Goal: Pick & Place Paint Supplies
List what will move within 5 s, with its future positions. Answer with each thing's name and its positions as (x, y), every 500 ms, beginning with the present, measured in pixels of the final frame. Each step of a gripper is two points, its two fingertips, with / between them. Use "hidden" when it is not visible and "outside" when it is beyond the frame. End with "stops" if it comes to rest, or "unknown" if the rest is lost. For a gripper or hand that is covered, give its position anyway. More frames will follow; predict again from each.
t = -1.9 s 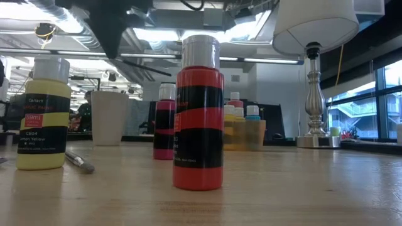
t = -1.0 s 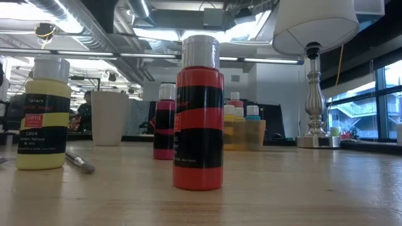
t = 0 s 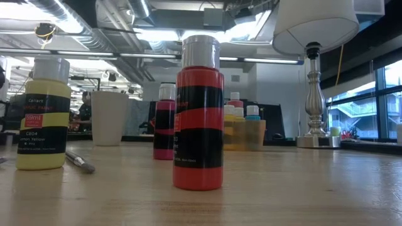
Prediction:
thin black paintbrush: (116, 30) (113, 49) (112, 52) (109, 59) (94, 75) (93, 79) (96, 83) (98, 89) hidden hidden hidden
robot's left gripper: (95, 28)/(95, 28) (94, 27)/(94, 27) (103, 32)/(103, 32) (101, 40)/(101, 40) (90, 57)/(90, 57) (90, 60)/(90, 60) (96, 65)/(95, 66) (96, 72)/(94, 72) (102, 76)/(96, 78) (123, 53)/(116, 57) (122, 8)/(109, 8)

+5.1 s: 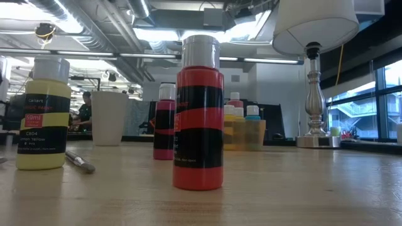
robot's left gripper: (112, 1)/outside outside outside outside outside outside outside outside outside stops
robot's right gripper: outside outside outside outside outside/(212, 2) outside/(226, 34) (182, 1)/(230, 50) (172, 34)/(225, 75) (175, 44)/(227, 82) (183, 48)/(229, 80) (179, 44)/(222, 77)

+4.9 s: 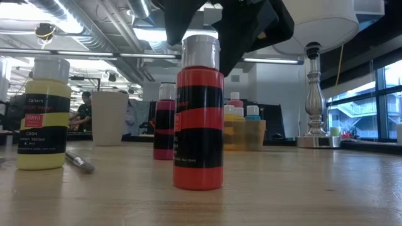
red paint bottle: (199, 115) (199, 115) (199, 115) (200, 115) (194, 109) (222, 76) (282, 28) (333, 1) hidden hidden hidden
robot's right gripper: (179, 44)/(222, 76) (181, 61)/(224, 89) (184, 65)/(228, 92) (189, 67)/(223, 89) (199, 65)/(222, 82) (221, 10)/(239, 34) outside outside outside outside outside

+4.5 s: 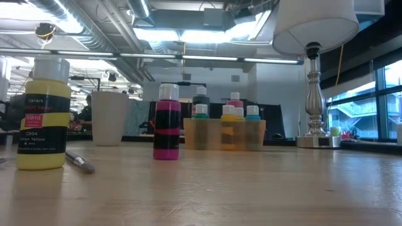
red paint bottle: hidden hidden hidden (239, 36) (246, 53) (255, 70) (253, 80) (243, 83) (243, 91) (244, 95) (242, 95)
robot's right gripper: outside outside outside/(242, 1) (243, 27)/(246, 30) (252, 45)/(254, 48) (261, 57)/(262, 60) (260, 71)/(260, 73) (249, 73)/(249, 75) (248, 80)/(248, 81) (249, 84)/(248, 84) (248, 84)/(247, 84)

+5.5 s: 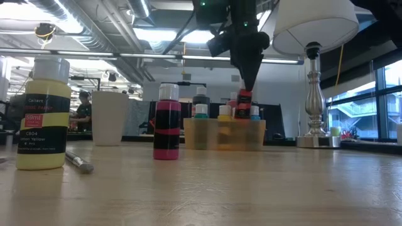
red paint bottle: (243, 105) (239, 108) (237, 111) (239, 115) (238, 119) (241, 127) (240, 128) stops
robot's right gripper: (249, 91)/(248, 92) (245, 95)/(244, 95) (243, 99)/(242, 99) (244, 102)/(243, 103) (242, 106)/(241, 106) (245, 114)/(243, 114) (245, 114)/(243, 114) (245, 113)/(244, 114) (252, 113)/(249, 112) (241, 96)/(239, 96) (224, 63)/(225, 65)

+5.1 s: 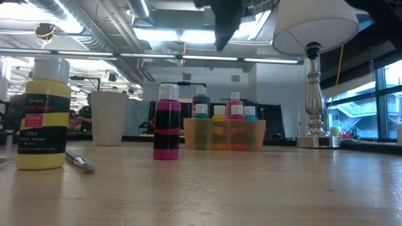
robot's left gripper: outside outside outside outside outside (3, 14)/outside (12, 54)/outside (5, 92)/outside (22, 127)/outside (39, 142)/outside (32, 153)/outside
robot's right gripper: (218, 49)/(219, 54) (223, 8)/(225, 19) outside outside outside outside outside outside outside outside outside

